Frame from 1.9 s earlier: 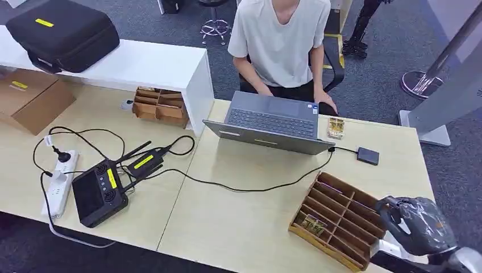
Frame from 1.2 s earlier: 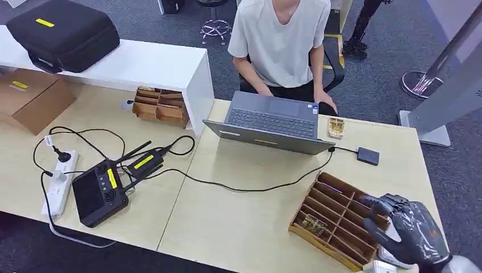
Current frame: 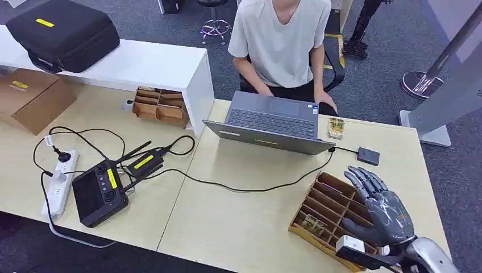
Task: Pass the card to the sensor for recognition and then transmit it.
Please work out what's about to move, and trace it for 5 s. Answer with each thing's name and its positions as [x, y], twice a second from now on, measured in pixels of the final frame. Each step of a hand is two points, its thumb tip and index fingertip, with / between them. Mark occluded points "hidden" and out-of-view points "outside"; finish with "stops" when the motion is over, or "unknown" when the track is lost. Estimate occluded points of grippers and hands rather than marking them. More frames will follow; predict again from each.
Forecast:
wooden divided organizer: [340, 221] [340, 221] [343, 218] [346, 213] [346, 213] [346, 213] [346, 213] [348, 211] stops
right robot hand: [343, 222]/[345, 173] [338, 217]/[340, 169] [342, 214]/[345, 167] [348, 212]/[354, 165] [349, 209]/[357, 163] [347, 208]/[356, 162] [346, 207]/[355, 162] [351, 201]/[363, 156] [355, 198]/[369, 153] stops

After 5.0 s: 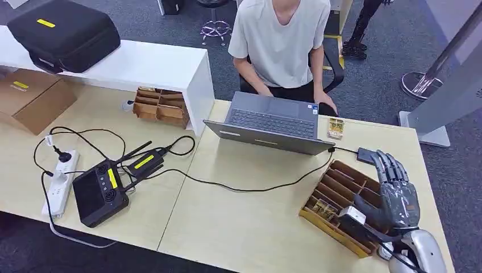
gold patterned card: hidden hidden hidden hidden hidden hidden hidden hidden hidden [385, 79] [356, 47]
right robot hand: [356, 198]/[371, 154] [356, 198]/[372, 154] [359, 195]/[378, 153] [359, 195]/[379, 153] [362, 194]/[377, 161] [368, 190]/[373, 176] [372, 187]/[370, 185] [372, 187]/[370, 184] [385, 122]/[382, 118] [380, 74]/[378, 67] [349, 48]/[351, 37]
human hand on the right: [317, 106]/[332, 114] [317, 106]/[332, 114] [317, 106]/[332, 114] [317, 106]/[332, 114] [317, 106]/[332, 114] [317, 106]/[332, 114] [317, 106]/[332, 114] [317, 106]/[332, 114] [327, 100]/[344, 103] [332, 93]/[352, 90] [327, 84]/[353, 75]

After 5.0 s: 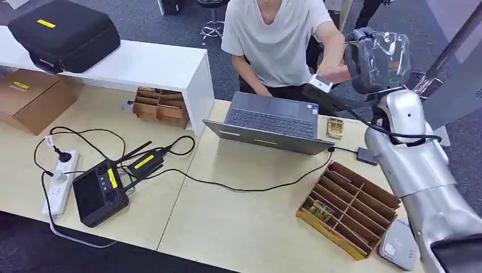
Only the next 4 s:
gold patterned card: [356, 47] hidden hidden hidden [341, 132] [340, 132] hidden [340, 132] [340, 132]
right robot hand: [349, 48]/[351, 37] [343, 77]/[345, 43] [351, 88]/[355, 35] outside outside outside outside outside outside
human hand on the right: [327, 84]/[353, 75] [323, 87]/[341, 100] [336, 108]/[347, 114] [343, 125]/[355, 136] [344, 148]/[359, 162] [335, 167]/[351, 180] [320, 147]/[333, 158] [299, 104]/[314, 115] [294, 109]/[314, 117]

